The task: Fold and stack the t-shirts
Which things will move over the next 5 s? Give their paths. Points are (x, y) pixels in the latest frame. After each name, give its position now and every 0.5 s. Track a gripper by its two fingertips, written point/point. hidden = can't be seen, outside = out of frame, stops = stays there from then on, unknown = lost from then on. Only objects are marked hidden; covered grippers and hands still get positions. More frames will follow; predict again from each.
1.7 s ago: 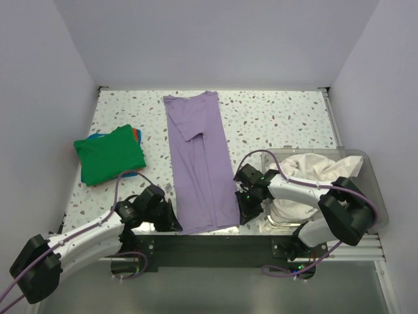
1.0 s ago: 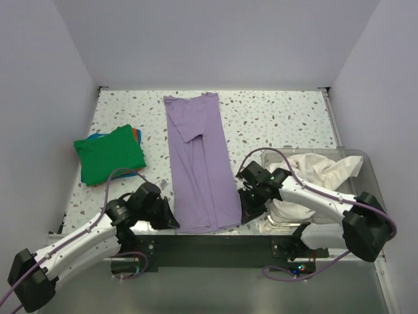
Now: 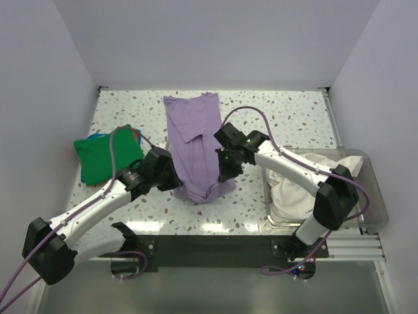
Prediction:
purple t-shirt: (197, 148) (197, 143) (197, 139) stops
robot's left gripper: (181, 184)/(181, 184) (177, 161)/(178, 161) (170, 149)/(171, 149) (171, 144)/(171, 144) (164, 139)/(175, 135) (162, 156)/(173, 153) (164, 176)/(175, 174) (164, 182)/(175, 179) (167, 183)/(176, 181) (172, 179)/(177, 177) (173, 179)/(173, 179)
robot's right gripper: (220, 181)/(221, 181) (214, 153)/(214, 153) (218, 141)/(218, 141) (220, 134)/(220, 134) (211, 134)/(224, 134) (214, 141)/(227, 141) (227, 168)/(236, 168) (226, 170)/(231, 170) (228, 173)/(229, 173) stops

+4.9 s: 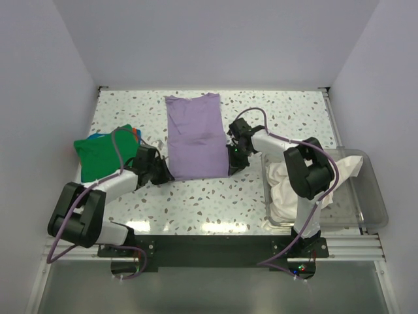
purple t-shirt: (196, 137) (198, 144) (202, 154) (206, 164) (207, 163) (206, 159) (206, 157) stops
robot's left gripper: (173, 179)/(173, 179) (171, 183)/(171, 183) (172, 189)/(172, 189) (172, 186)/(172, 186) (175, 165)/(175, 165) (175, 145)/(175, 145) (176, 144)/(176, 144) (165, 130)/(176, 127) (167, 144)/(178, 142) (170, 155)/(180, 153) (170, 164)/(179, 160)
robot's right gripper: (230, 174)/(230, 174) (232, 175)/(233, 175) (241, 180)/(242, 180) (247, 177)/(247, 177) (240, 155)/(241, 155) (236, 132)/(236, 132) (232, 129)/(232, 129) (221, 120)/(238, 119) (217, 129)/(234, 128) (204, 156)/(220, 156) (205, 165)/(220, 164)

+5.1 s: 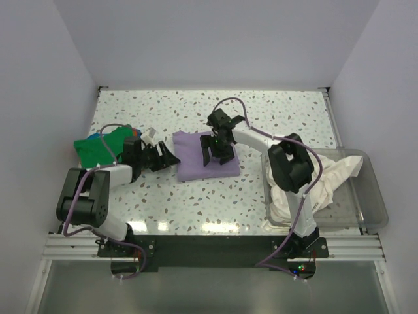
purple t-shirt: (206, 155) (206, 155) (204, 154) (200, 153) (178, 153) (154, 149) (141, 145) (132, 147) (123, 149) (118, 153) (112, 158)
robot's left gripper: (170, 164)/(179, 161) (172, 158)/(181, 154) (192, 153)/(199, 151) (188, 151)/(190, 151) (163, 147)/(164, 148) (141, 136)/(143, 137) (131, 125)/(132, 125) (119, 122)/(120, 122) (110, 138)/(111, 138) (97, 145)/(99, 145) (68, 153)/(92, 147)
robot's right gripper: (205, 165)/(221, 164) (205, 165)/(221, 164) (205, 165)/(221, 164) (207, 165)/(223, 163) (219, 161)/(236, 159) (218, 163)/(235, 161) (217, 163)/(234, 161) (217, 165)/(234, 163) (216, 165)/(233, 163) (217, 166)/(234, 164) (215, 161)/(232, 158)

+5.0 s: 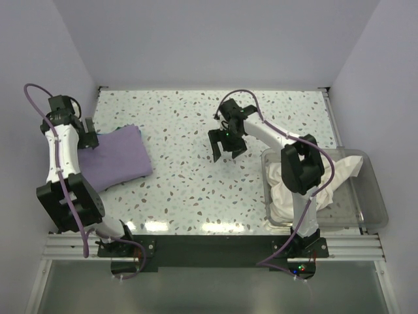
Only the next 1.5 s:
robot's left gripper: (68, 153)/(92, 147) (92, 131)/(114, 124) (158, 129)/(179, 127) (156, 129)/(179, 125)
robot's right gripper: (215, 161)/(232, 158) (217, 161)/(234, 158) (226, 151)/(245, 149) (240, 150)/(260, 150)

